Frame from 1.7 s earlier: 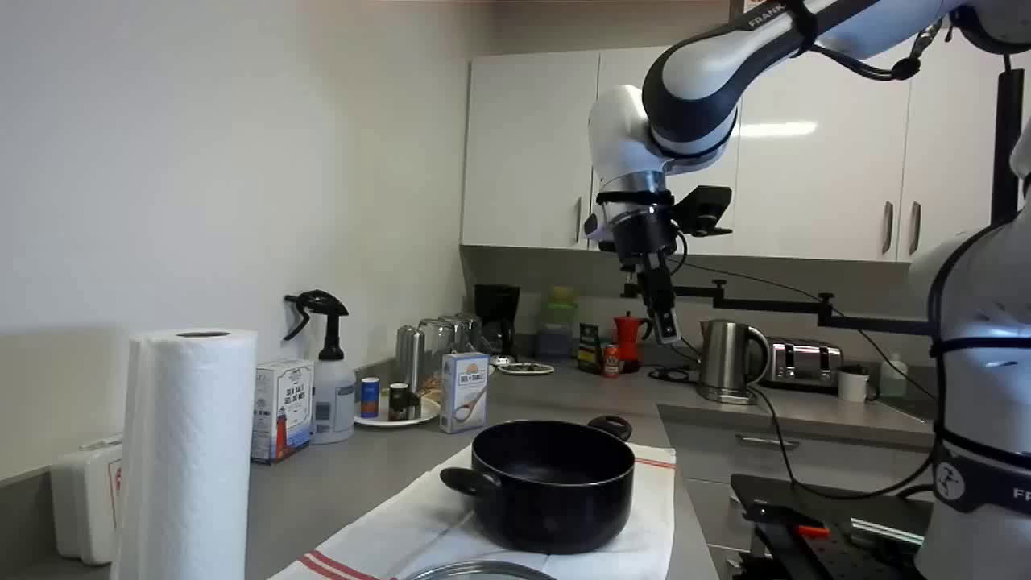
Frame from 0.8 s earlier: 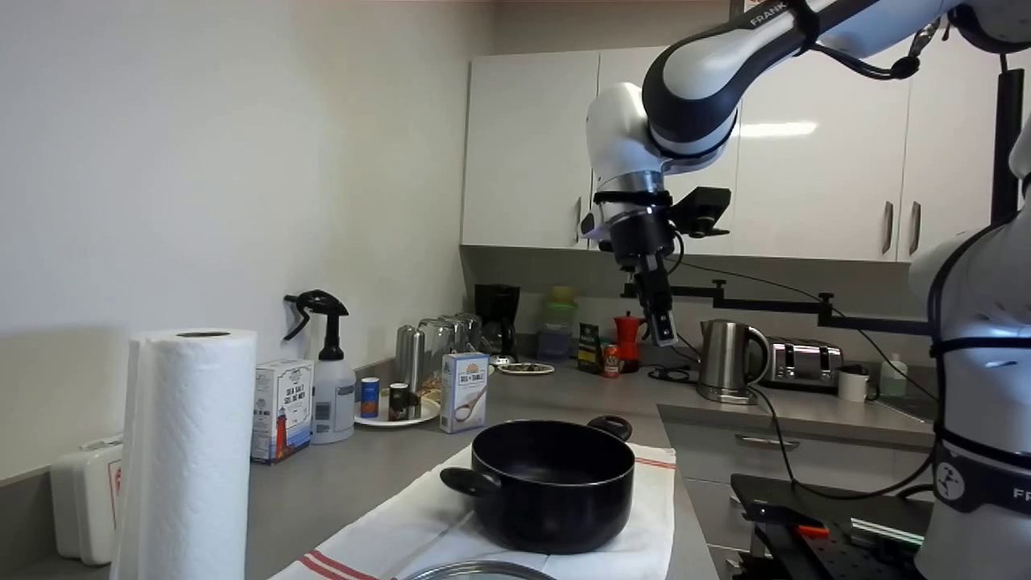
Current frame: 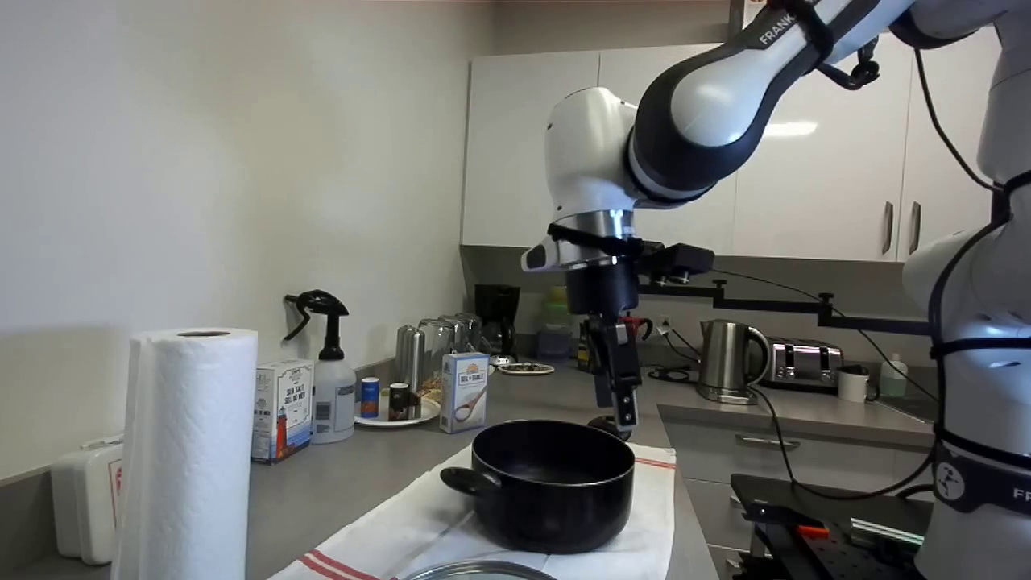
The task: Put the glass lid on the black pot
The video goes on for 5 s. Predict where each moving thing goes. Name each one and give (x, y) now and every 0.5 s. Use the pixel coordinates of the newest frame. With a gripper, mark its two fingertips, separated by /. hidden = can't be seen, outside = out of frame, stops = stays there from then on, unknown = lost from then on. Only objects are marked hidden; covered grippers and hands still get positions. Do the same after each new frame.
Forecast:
glass lid with black knob: (478, 577) (478, 577) (478, 577) (478, 577) (478, 577) (478, 577) (476, 577) (476, 577) (481, 574) (483, 549) (490, 505)
gripper: (605, 406)/(624, 428) (547, 452)/(566, 489) (503, 503)/(518, 552) (487, 557)/outside outside outside outside outside (477, 563)/outside (476, 504)/(490, 533) (486, 453)/(493, 474)

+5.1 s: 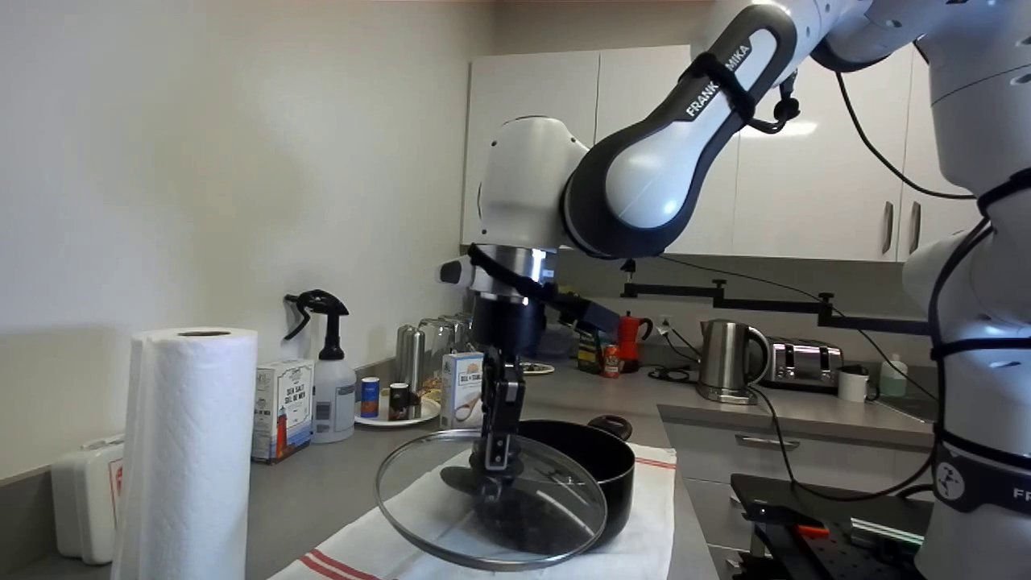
glass lid with black knob: (491, 498) (514, 454) (530, 439) (545, 429) (550, 433) (550, 439) (549, 441) stops
gripper: (488, 447)/(493, 467) (510, 416)/(509, 429) (534, 401)/(531, 411) (543, 398)/(537, 407) (549, 403)/(543, 411) (546, 408)/(540, 417) (548, 414)/(541, 423) stops

